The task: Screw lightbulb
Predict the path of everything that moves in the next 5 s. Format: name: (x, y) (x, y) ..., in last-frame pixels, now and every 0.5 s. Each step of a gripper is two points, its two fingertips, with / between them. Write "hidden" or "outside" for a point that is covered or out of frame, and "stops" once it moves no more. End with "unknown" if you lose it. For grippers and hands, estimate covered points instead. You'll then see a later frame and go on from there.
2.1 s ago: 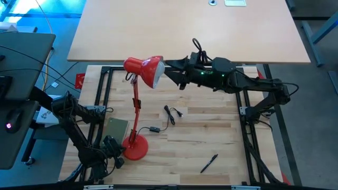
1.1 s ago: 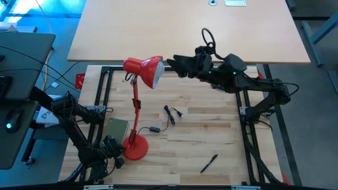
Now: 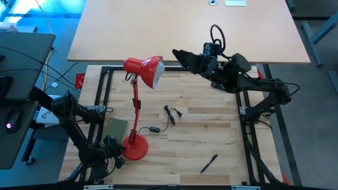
robot's right gripper: (179, 51)/(172, 50) (175, 54)/(171, 53) (175, 50)/(169, 58) (169, 60)/(169, 71) (161, 61)/(160, 74) (159, 61)/(159, 73) (156, 61)/(155, 73) (156, 62)/(155, 73) (156, 63)/(155, 72) (154, 71)/(154, 75) (154, 76)/(154, 77)

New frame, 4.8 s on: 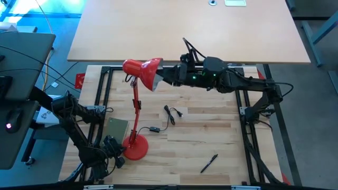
red desk lamp: (140, 107) (140, 107) (143, 106) (145, 105) (144, 107) (139, 108) (136, 109) (136, 111) (136, 113) stops
white lightbulb: (155, 72) (155, 72) (160, 71) (165, 70) (164, 74) (155, 76) (150, 78) (150, 82) stops
robot's left gripper: (126, 149)/(126, 149) (126, 149)/(126, 149) (125, 151)/(125, 151) (125, 159)/(125, 159) (122, 156)/(122, 156) (123, 156)/(123, 156) (123, 162)/(123, 162) (122, 163)/(122, 163) stops
robot's right gripper: (154, 74)/(154, 76) (153, 82)/(154, 79) (160, 81)/(162, 73) (164, 78)/(166, 65) (166, 80)/(167, 66) (154, 83)/(152, 76) (151, 83)/(150, 76) (152, 85)/(151, 78) (151, 89)/(150, 83) (153, 90)/(152, 81) (153, 96)/(153, 83)

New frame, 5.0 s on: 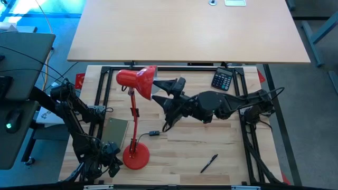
red desk lamp: (136, 114) (140, 111) (142, 107) (132, 112) (133, 114) (135, 116) stops
white lightbulb: (151, 83) (156, 76) (156, 68) (135, 75) (142, 80) (150, 84) stops
robot's left gripper: (122, 165)/(122, 165) (122, 165)/(122, 165) (132, 155)/(132, 155) (140, 160)/(140, 160) (132, 158)/(132, 158) (127, 157)/(127, 157) (125, 154)/(125, 154) (125, 154)/(125, 154) (125, 154)/(125, 154) (126, 155)/(126, 155) (123, 158)/(123, 158)
robot's right gripper: (153, 96)/(153, 83) (156, 114)/(158, 99) (160, 118)/(163, 103) (169, 91)/(182, 70) (176, 85)/(194, 68) (163, 89)/(170, 82) (161, 82)/(167, 91) (150, 81)/(155, 91) (150, 81)/(155, 89) (149, 85)/(154, 89) (148, 88)/(152, 83)

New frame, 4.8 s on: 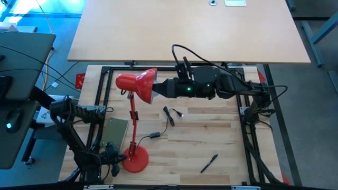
red desk lamp: (136, 118) (136, 117) (136, 117) (137, 117) (140, 114) (144, 110) (145, 110) stops
white lightbulb: (151, 87) (152, 83) (154, 81) (155, 82) (157, 83) (159, 81) (161, 83) (162, 85) (162, 88) (162, 89) (163, 86)
robot's left gripper: (124, 157)/(124, 157) (122, 159)/(122, 159) (123, 157)/(123, 157) (123, 157)/(123, 157) (123, 153)/(123, 153) (129, 141)/(129, 141) stops
robot's right gripper: (148, 87)/(153, 86) (149, 89)/(152, 80) (151, 87)/(152, 72) (156, 84)/(157, 72) (156, 83)/(156, 73) (161, 79)/(161, 71) (159, 87)/(160, 77) (160, 89)/(161, 79) (161, 92)/(162, 81) (162, 95)/(164, 85) (162, 96)/(164, 85)

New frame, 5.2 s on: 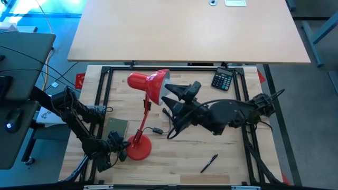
robot's right gripper: (163, 97)/(166, 85) (163, 103)/(171, 86) (167, 149)/(170, 118) (176, 107)/(180, 95) (186, 107)/(193, 104) (186, 97)/(191, 104) (166, 85)/(172, 90) (161, 85)/(167, 89) (160, 84)/(167, 86) (159, 84)/(165, 85) (159, 86)/(164, 87)

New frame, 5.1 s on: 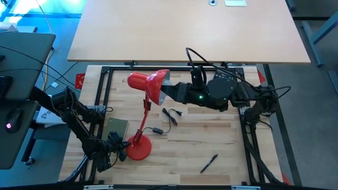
red desk lamp: (146, 112) (145, 113) (146, 114) (146, 115) (146, 115) (146, 116) (145, 117) (145, 116) (143, 119) stops
white lightbulb: (163, 86) (163, 88) (162, 90) (161, 93) (161, 95) (160, 95) (158, 98) (159, 96) (157, 100) stops
robot's left gripper: (129, 144)/(129, 144) (129, 144)/(129, 144) (129, 145)/(129, 145) (129, 148)/(129, 148) (125, 151)/(125, 151) stops
robot's right gripper: (159, 86)/(164, 87) (159, 95)/(163, 88) (162, 97)/(165, 81) (164, 95)/(164, 83) (164, 92)/(159, 88) (162, 96)/(158, 91) (160, 98)/(156, 93) (160, 97)/(156, 89) (160, 99)/(155, 90) (163, 102)/(159, 93) (175, 97)/(186, 75)

